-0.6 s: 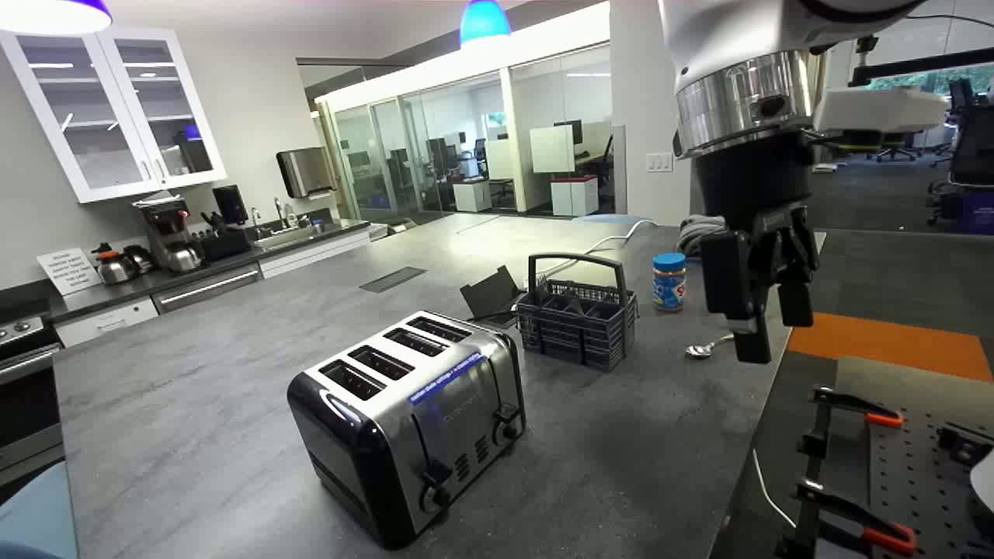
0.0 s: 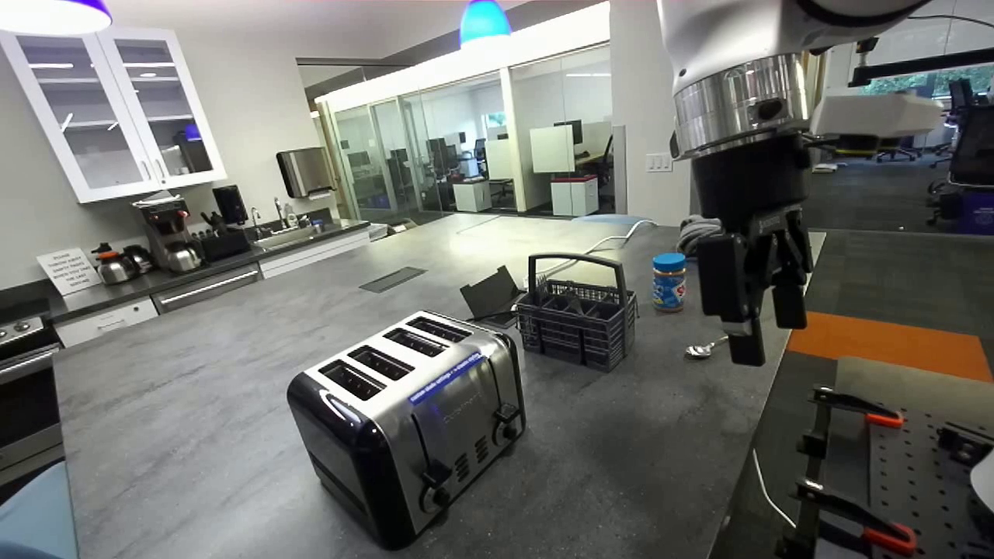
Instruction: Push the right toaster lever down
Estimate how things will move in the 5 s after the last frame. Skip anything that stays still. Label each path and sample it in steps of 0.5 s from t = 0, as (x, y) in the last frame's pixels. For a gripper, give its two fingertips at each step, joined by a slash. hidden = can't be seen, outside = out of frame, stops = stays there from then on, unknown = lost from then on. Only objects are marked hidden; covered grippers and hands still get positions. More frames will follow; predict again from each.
gripper: (783, 326)/(745, 358) (678, 358)/(641, 392) (603, 390)/(567, 432) (573, 397)/(532, 436) (564, 383)/(528, 424) (532, 391)/(515, 409) (525, 442)/(524, 442) (521, 444)/(520, 444) (520, 443)/(520, 444) (516, 444)/(516, 444) (511, 455)/(511, 455)

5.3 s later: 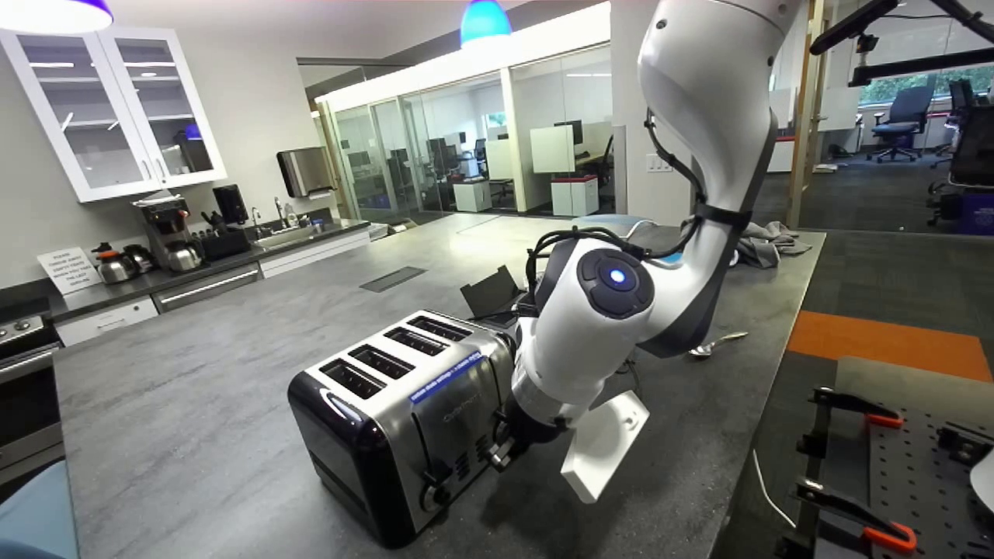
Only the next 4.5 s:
black toaster lever: (508, 411) hidden hidden hidden hidden hidden hidden (500, 379) stops
gripper: (509, 458)/(509, 458) (507, 458)/(507, 459) (504, 461)/(503, 461) (498, 462)/(498, 462) (493, 463)/(492, 464) (490, 464)/(490, 464) (490, 464)/(490, 464) (503, 454)/(503, 454) (536, 427)/(536, 427) (537, 363)/(537, 364)

